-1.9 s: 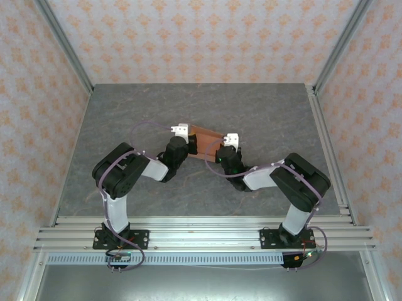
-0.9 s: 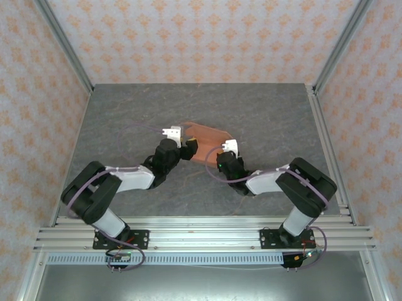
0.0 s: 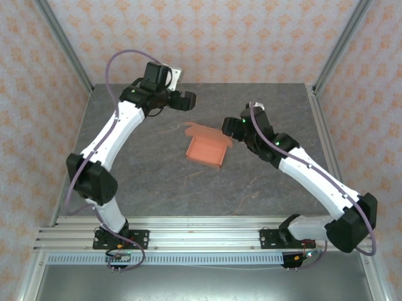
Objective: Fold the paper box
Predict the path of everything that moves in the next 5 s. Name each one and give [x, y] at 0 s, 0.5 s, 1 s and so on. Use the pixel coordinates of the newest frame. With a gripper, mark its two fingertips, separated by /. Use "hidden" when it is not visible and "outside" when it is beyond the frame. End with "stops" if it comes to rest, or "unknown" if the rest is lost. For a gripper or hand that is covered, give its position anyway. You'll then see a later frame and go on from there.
robot's left gripper: [169, 94]/[191, 99] [174, 110]/[183, 110] [181, 129]/[183, 129] [178, 127]/[180, 127] [169, 108]/[186, 101] [184, 122]/[198, 117] [180, 137]/[196, 131] [182, 132]/[196, 127] [181, 131]/[195, 126] [183, 136]/[197, 131] [184, 136]/[197, 131]
robot's right gripper: [228, 123]/[246, 127] [223, 123]/[240, 133] [218, 130]/[233, 141] [223, 129]/[240, 140] [219, 115]/[238, 124] [215, 124]/[234, 134] [219, 125]/[238, 134] [217, 112]/[238, 118] [215, 117]/[233, 126] [214, 123]/[231, 131] [212, 106]/[231, 111]

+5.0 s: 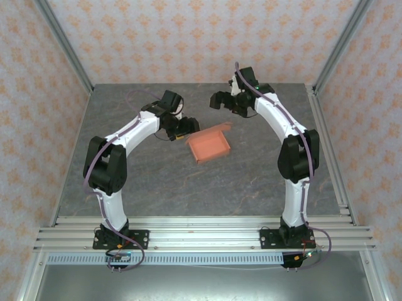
robot's left gripper: [184, 136]/[197, 131] [186, 140]/[198, 135] [188, 139]/[201, 134] [189, 141]/[202, 135] [179, 138]/[193, 132] [165, 151]/[175, 150] [175, 139]/[185, 143] [182, 139]/[190, 142] [191, 138]/[192, 139] stops
robot's right gripper: [213, 106]/[231, 111] [210, 116]/[227, 123] [207, 122]/[223, 130] [206, 124]/[223, 133] [220, 120]/[238, 126] [234, 139]/[248, 141] [227, 137]/[240, 135] [226, 135]/[236, 133] [226, 134]/[228, 134] [226, 136]/[226, 136] [227, 141]/[227, 141]

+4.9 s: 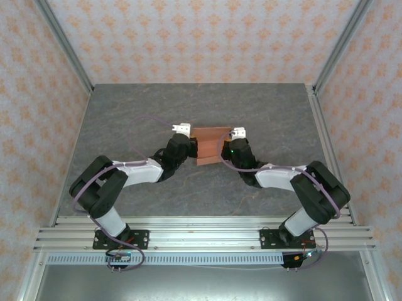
salmon-pink paper box: [211, 145] [210, 145] [214, 147] [215, 151] [215, 154] [215, 156] [217, 159] [218, 161] [218, 161] [218, 162] [221, 169]
robot's left gripper: [194, 138]/[194, 138] [193, 138]/[193, 138] [197, 140]/[197, 140] [198, 144]/[198, 144] [198, 147]/[198, 147] [200, 151]/[200, 151] [200, 154]/[200, 154] [200, 154]/[200, 154] [199, 155]/[199, 155] [193, 160]/[201, 162] [185, 163]/[204, 171]
robot's right gripper: [227, 141]/[227, 141] [226, 141]/[226, 141] [228, 143]/[228, 143] [229, 146]/[230, 146] [230, 150]/[230, 150] [230, 156]/[232, 156] [228, 158]/[240, 158] [232, 153]/[247, 152] [226, 140]/[243, 142] [225, 151]/[242, 153] [224, 155]/[240, 156]

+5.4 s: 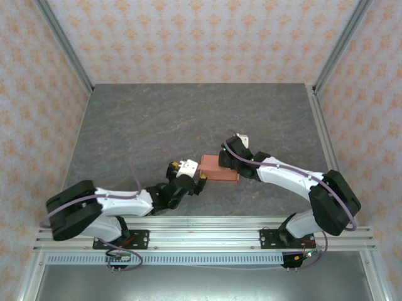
salmon-pink paper box: [220, 168] [219, 169] [219, 169] [219, 169] [220, 169] [219, 167] [218, 164] [215, 159] [212, 154] stops
robot's left gripper: [181, 165]/[202, 174] [161, 164]/[184, 169] [174, 157]/[189, 159] [185, 158]/[198, 160] [191, 170]/[206, 172] [192, 166]/[208, 169] [193, 166]/[209, 169] [183, 158]/[200, 160] [184, 152]/[202, 155] [189, 155]/[206, 158] [188, 157]/[204, 160]
robot's right gripper: [224, 157]/[240, 158] [224, 160]/[240, 161] [224, 158]/[240, 160] [227, 148]/[244, 150] [227, 167]/[244, 171] [225, 171]/[243, 176] [221, 167]/[240, 174] [215, 148]/[234, 154] [223, 151]/[241, 157] [218, 159]/[235, 164] [219, 157]/[238, 160]

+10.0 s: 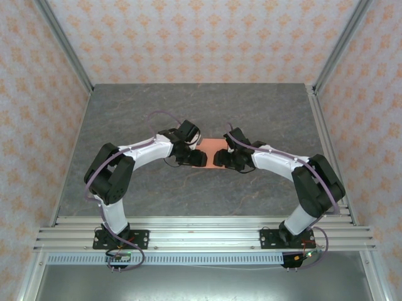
robot's left gripper: [192, 163]/[204, 164] [193, 161]/[203, 162] [193, 161]/[203, 162] [195, 160]/[205, 160] [197, 159]/[204, 159] [194, 156]/[201, 157] [189, 154]/[201, 155] [194, 134]/[206, 136] [192, 139]/[199, 139] [196, 140]/[199, 140] [198, 140]/[198, 140]
robot's right gripper: [217, 162]/[228, 164] [218, 161]/[230, 163] [220, 161]/[230, 162] [220, 160]/[231, 161] [221, 160]/[231, 161] [221, 160]/[231, 161] [221, 160]/[231, 161] [224, 157]/[236, 158] [221, 154]/[233, 156] [218, 154]/[230, 156] [218, 156]/[228, 158]

